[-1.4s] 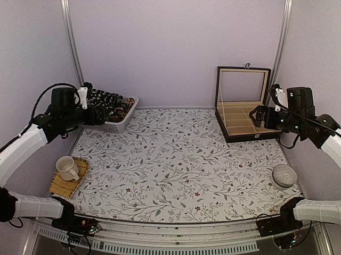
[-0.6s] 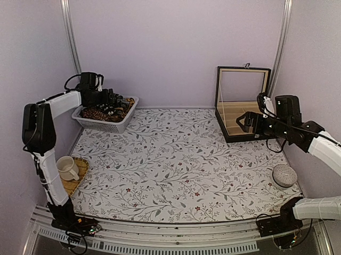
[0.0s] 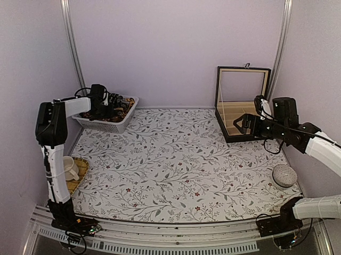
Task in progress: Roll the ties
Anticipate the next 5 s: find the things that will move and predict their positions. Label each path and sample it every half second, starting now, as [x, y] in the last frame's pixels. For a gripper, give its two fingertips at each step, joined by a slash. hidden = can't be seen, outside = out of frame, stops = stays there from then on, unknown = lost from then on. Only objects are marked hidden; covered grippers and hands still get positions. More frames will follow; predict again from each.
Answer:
black tie with white flowers: [111, 101] [117, 98] [123, 94] [139, 93] [202, 103] [194, 154] [182, 167] [180, 165] [178, 164] [176, 165] [179, 160]
robot's left gripper: [106, 115]/[113, 114] [111, 112]/[112, 112] [118, 95]/[119, 95] [160, 68]/[160, 68] [202, 63]/[202, 63] [170, 111]/[170, 111] [147, 127]/[148, 127] [146, 124]/[146, 124] [140, 118]/[140, 118] [134, 122]/[134, 122] [131, 126]/[131, 126]
robot's right gripper: [234, 122]/[250, 127] [232, 123]/[248, 127] [230, 124]/[247, 128] [222, 126]/[234, 128] [210, 129]/[217, 125] [205, 134]/[211, 129] [201, 140]/[211, 136] [199, 147]/[211, 142] [198, 163]/[211, 159] [196, 172]/[203, 168] [201, 172]/[202, 172]

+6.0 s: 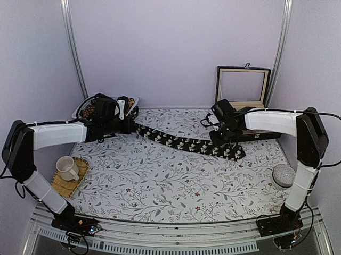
black tie with white flowers: [188, 145] [177, 164] [175, 168] [175, 168] [176, 168] [175, 169] [174, 169] [173, 161] [173, 153] [170, 150] [161, 143]
robot's left gripper: [133, 123]/[133, 123] [119, 150]/[125, 150] [108, 144]/[126, 141] [102, 148]/[120, 144] [102, 146]/[118, 142] [108, 149]/[118, 146] [113, 146]/[114, 146] [137, 95]/[137, 95] [165, 72]/[165, 72] [166, 68]/[166, 69] [162, 64]/[162, 64]
robot's right gripper: [215, 141]/[216, 141] [209, 176]/[213, 172] [205, 173]/[219, 166] [212, 169]/[228, 164] [221, 167]/[237, 166] [220, 168]/[233, 169] [225, 169]/[227, 170] [216, 156]/[229, 158] [194, 120]/[201, 134] [169, 134]/[170, 154] [162, 134]/[160, 149]

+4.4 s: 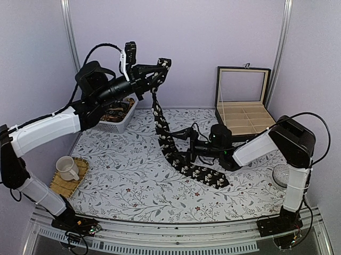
black tie with white flowers: [172, 150] [162, 144] [166, 127] [188, 123] [171, 161] [166, 169] [166, 169] [179, 168] [191, 166] stops
robot's left gripper: [165, 68]/[166, 69] [162, 64]/[162, 65] [141, 55]/[142, 55] [126, 83]/[127, 83] [119, 121]/[119, 121] [110, 124]/[111, 124] [109, 125]/[109, 125] [113, 129]/[114, 129] [118, 135]/[121, 135] [105, 144]/[112, 141] [105, 143]/[117, 137]
robot's right gripper: [171, 134]/[172, 153] [162, 133]/[161, 150] [175, 136]/[174, 136] [222, 84]/[223, 87] [215, 164]/[226, 171] [201, 127]/[216, 133] [203, 153]/[214, 158] [219, 148]/[229, 158] [241, 146]/[254, 157] [240, 141]/[251, 153] [225, 133]/[239, 141]

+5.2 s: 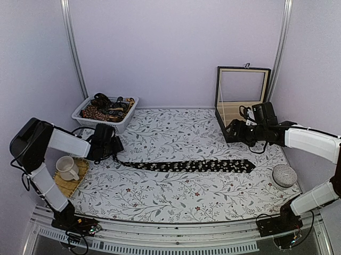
black tie with white flowers: [191, 166] [191, 166] [192, 165] [203, 159] [205, 159] [205, 159] [205, 159] [205, 159] [205, 159] [207, 159] [209, 159]
robot's left gripper: [110, 148]/[121, 143] [114, 149]/[117, 148] [115, 142]/[117, 141] [112, 149]/[117, 146] [118, 148]/[124, 144] [124, 153]/[129, 149] [120, 154]/[126, 151] [125, 152]/[129, 150] [127, 148]/[128, 148] [136, 143]/[136, 143] [142, 147]/[142, 147]
robot's right gripper: [224, 130]/[238, 138] [209, 151]/[222, 158] [211, 154]/[223, 162] [232, 147]/[245, 157] [226, 136]/[240, 144] [222, 137]/[237, 143] [211, 133]/[226, 138] [205, 125]/[220, 130] [191, 128]/[207, 132] [172, 135]/[184, 142] [169, 131]/[181, 140]

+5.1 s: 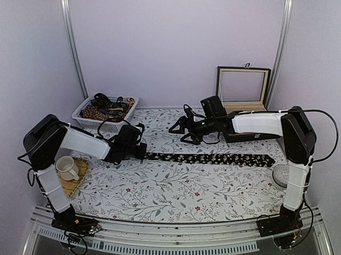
black tie with white flowers: [209, 159] [209, 159] [209, 159] [209, 159] [209, 159] [209, 159] [209, 159] [209, 159] [214, 160] [218, 162] [218, 162]
robot's left gripper: [142, 148]/[143, 148] [141, 150]/[147, 151] [144, 151]/[151, 153] [143, 153]/[149, 153] [142, 151]/[149, 152] [133, 139]/[140, 138] [133, 153]/[139, 152] [135, 153]/[141, 152] [136, 159]/[142, 158] [146, 159]/[152, 157] [150, 158]/[155, 157]
robot's right gripper: [169, 131]/[181, 140] [169, 131]/[180, 140] [168, 131]/[178, 141] [167, 130]/[176, 140] [165, 130]/[175, 140] [162, 130]/[171, 138] [153, 142]/[160, 148] [159, 151]/[166, 157] [172, 157]/[180, 162] [167, 156]/[176, 160] [163, 152]/[167, 154]

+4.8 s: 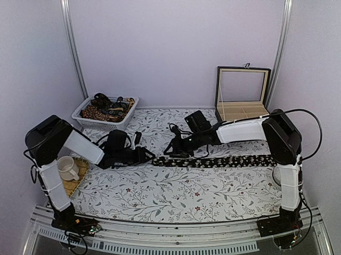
robot's left gripper: [150, 158]/[155, 156] [151, 159]/[156, 157] [152, 160]/[156, 158] [153, 161]/[158, 158] [152, 162]/[157, 159] [153, 162]/[155, 160] [152, 159]/[152, 158] [146, 148]/[147, 148] [147, 150]/[148, 150] [148, 151]/[149, 152] [151, 150]/[152, 151]
robot's right gripper: [164, 153]/[170, 156] [162, 156]/[166, 158] [161, 159]/[163, 161] [160, 160]/[162, 161] [158, 159]/[161, 160] [158, 159]/[161, 160] [159, 156]/[165, 159] [184, 137]/[193, 140] [189, 144]/[199, 147] stops

